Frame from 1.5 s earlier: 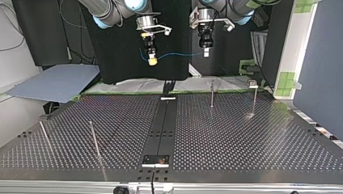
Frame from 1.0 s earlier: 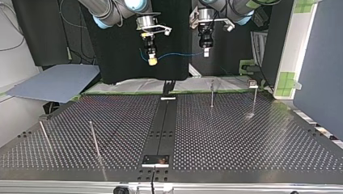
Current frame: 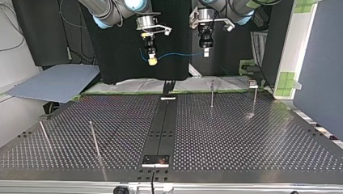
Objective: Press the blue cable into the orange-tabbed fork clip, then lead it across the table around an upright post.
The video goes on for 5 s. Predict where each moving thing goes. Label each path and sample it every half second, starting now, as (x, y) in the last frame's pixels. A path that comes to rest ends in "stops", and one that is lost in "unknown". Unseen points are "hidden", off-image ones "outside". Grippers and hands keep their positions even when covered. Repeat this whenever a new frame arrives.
blue cable: (190, 55) (190, 55) (190, 54) (190, 54) (189, 54) (188, 53) (187, 61) (188, 67) (189, 71) (189, 74) (190, 76)
robot's left gripper: (206, 56) (206, 56) (206, 56) (207, 56) (209, 52) (207, 51) (204, 59) (210, 65) (214, 67) (213, 70) (216, 76)
robot's right gripper: (153, 62) (153, 62) (153, 58) (154, 55) (154, 55) (151, 56) (148, 65) (149, 77) (149, 77) (149, 78) (152, 80)

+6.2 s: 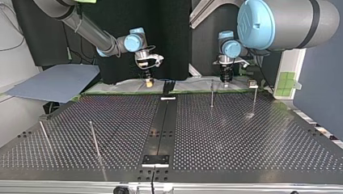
robot's left gripper: (227, 87) (226, 92) (227, 94) (228, 95) (227, 94) (225, 80) (224, 76) (220, 77) (217, 76) stops
robot's right gripper: (151, 84) (146, 85) (140, 90) (139, 90) stops

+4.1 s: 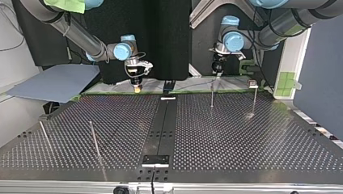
blue cable: (190, 85) (189, 85) (189, 85) (189, 85) (190, 85) (190, 87) (190, 93) (189, 92) (189, 88) stops
robot's left gripper: (216, 76) (216, 76) (216, 76) (214, 78) (204, 79) (199, 81) (199, 94) (192, 89) (194, 84) (195, 89) (196, 90)

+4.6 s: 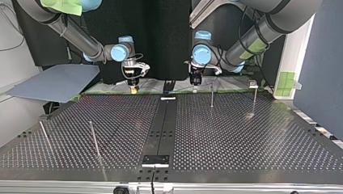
robot's left gripper: (195, 89) (196, 91) (199, 86) (202, 89) (203, 90) (202, 94) (201, 94) (203, 89) (200, 89) (199, 89) (197, 91)

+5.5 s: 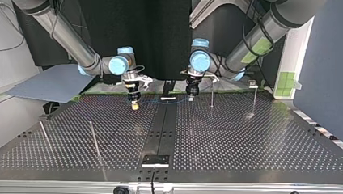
blue cable: (188, 98) (186, 104) (183, 110) (181, 115) (178, 119) (171, 128) (166, 132) (160, 135) (154, 138) (148, 138) (143, 137)
robot's left gripper: (191, 100) (189, 106) (186, 114) (181, 122) (178, 126) (173, 136) (165, 143) (159, 146) (155, 146) (149, 149) (140, 142)
robot's right gripper: (137, 106) (134, 116) (131, 124) (130, 127) (125, 136) (110, 143) (100, 144) (88, 149) (76, 150) (66, 149) (53, 145)

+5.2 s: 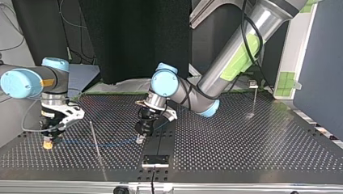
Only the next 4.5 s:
blue cable: (141, 136) (142, 132) (143, 129) (143, 126) (142, 126) (142, 126) (140, 126) (136, 127) (134, 127) (132, 127)
robot's left gripper: (140, 143) (141, 137) (146, 138) (144, 130) (144, 129) (145, 129) (145, 129) (147, 130) stops
robot's right gripper: (53, 142) (66, 129) (77, 119) (82, 113) (85, 109) (86, 107) (91, 100) (98, 93) (99, 86) (102, 76)

